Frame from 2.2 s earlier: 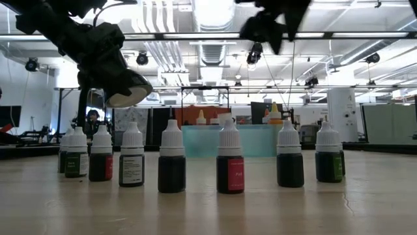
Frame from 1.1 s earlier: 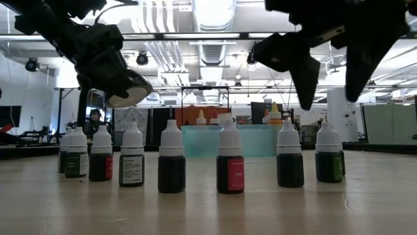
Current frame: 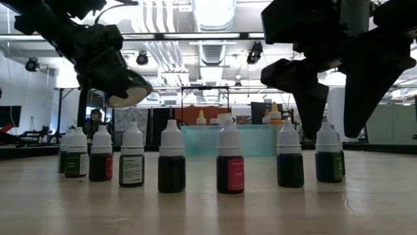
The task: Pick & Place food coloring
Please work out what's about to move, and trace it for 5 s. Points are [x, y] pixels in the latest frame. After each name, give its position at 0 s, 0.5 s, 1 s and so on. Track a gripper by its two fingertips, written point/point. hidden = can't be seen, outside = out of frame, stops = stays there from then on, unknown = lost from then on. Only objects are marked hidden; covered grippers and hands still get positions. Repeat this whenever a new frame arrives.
dark food coloring bottle with white cap: [333, 151] [333, 151] [333, 151] [318, 143] [281, 121] [244, 100] [223, 89] [226, 93] [231, 99] [237, 119] hidden
robot's right gripper: [349, 139]/[313, 140] [344, 143]/[319, 144] [342, 143]/[322, 144] [341, 145]/[325, 145] [322, 141]/[316, 142] [229, 82]/[231, 83] [224, 85]/[226, 86] [225, 87]/[228, 88] [230, 94]/[232, 95] [236, 118]/[238, 118] [234, 133]/[237, 134]

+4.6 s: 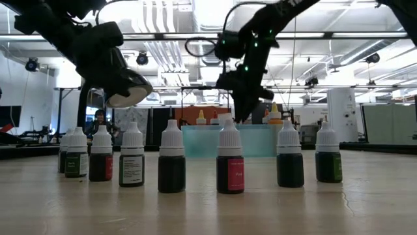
robot's left gripper: [128, 95]/[128, 92] [130, 93]/[128, 91] [129, 94]/[128, 93] [129, 94]/[128, 92] [129, 95]/[128, 92] [129, 95]/[128, 92] [129, 95]/[128, 92] [129, 95]/[128, 92] [128, 95]/[128, 92] [128, 94]/[130, 86] [118, 87]/[118, 77]
robot's right gripper: [237, 123]/[240, 123] [231, 134]/[234, 134] [243, 128]/[245, 128] [249, 135]/[251, 135] [252, 139]/[254, 138] [243, 138]/[245, 138] [235, 118]/[238, 119] [241, 73]/[238, 77] [311, 92]/[298, 98] [298, 77]/[291, 83] [364, 54]/[351, 66]

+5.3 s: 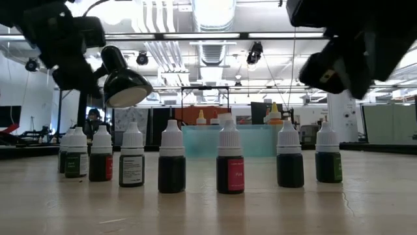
green-label food coloring bottle: [328, 154] [328, 154] [328, 154] [328, 154] [328, 154] [328, 154] [328, 154] [328, 154] [327, 154] [321, 154] [255, 105]
robot's left gripper: [98, 97]/[95, 88] [81, 88]/[76, 77] [82, 85]/[77, 76] [83, 85]/[77, 76] [84, 83]/[79, 73] stops
robot's right gripper: [382, 83]/[362, 99] [372, 96]/[324, 113] [359, 145]/[313, 143] [350, 141]/[304, 142] [331, 145]/[299, 144] [339, 148]/[311, 147] [332, 140]/[310, 140] [335, 141]/[316, 142] [332, 143]/[319, 143] [326, 144]/[317, 144] [249, 96]/[251, 97]

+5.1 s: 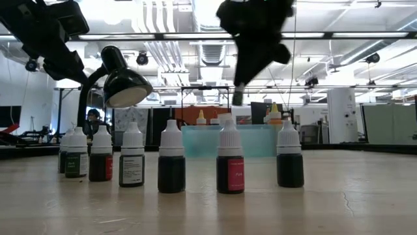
green-label food coloring bottle: [239, 93] [218, 112] hidden hidden hidden hidden hidden hidden hidden hidden hidden
robot's left gripper: [86, 81]/[80, 72] [85, 80]/[79, 70] [83, 77]/[77, 65] [80, 77]/[75, 65] [81, 77]/[75, 65] [82, 75]/[77, 63] [84, 73]/[77, 62] [84, 73]/[76, 62] [81, 72]/[73, 60] stops
robot's right gripper: [238, 87]/[240, 88] [216, 107]/[218, 107] [205, 134]/[208, 134] [202, 140]/[205, 140] [201, 136]/[209, 136] [195, 78]/[201, 83] [240, 40]/[233, 59] [314, 54]/[283, 82] [302, 111]/[276, 120] [307, 135]/[277, 140] [309, 146]/[277, 148]

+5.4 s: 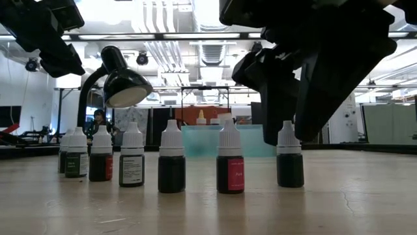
dark food coloring bottle with white cap: [289, 156] [289, 156] [290, 156] [267, 130] [220, 85] [223, 117] hidden hidden hidden hidden hidden
robot's right gripper: [302, 141]/[273, 144] [302, 151]/[281, 152] [293, 147]/[278, 149] [259, 135]/[256, 135] [218, 80]/[222, 81] [218, 121]/[222, 121] [206, 140]/[210, 140] [201, 140]/[207, 140] [197, 136]/[207, 136] [178, 92]/[185, 98] [228, 79]/[223, 93]

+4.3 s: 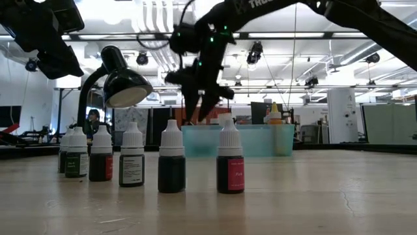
pink-label food coloring bottle: [230, 159] [230, 159] [230, 159] [230, 159] [230, 159] [230, 159] [230, 159] [226, 155] [223, 149] [222, 145] [220, 140]
robot's left gripper: [80, 74]/[73, 61] [79, 75]/[71, 63] [78, 76]/[68, 65] [75, 77]/[65, 65] [75, 77]/[65, 66] [76, 78]/[67, 67] stops
robot's right gripper: [188, 120]/[198, 121] [206, 78]/[203, 88] [230, 67]/[219, 88] [232, 105]/[214, 120] [232, 140]/[217, 145] [238, 152]/[224, 153] [230, 151]/[222, 152] [219, 149]/[216, 150] [192, 87]/[195, 88] [210, 92]/[214, 92] [217, 132]/[220, 132]

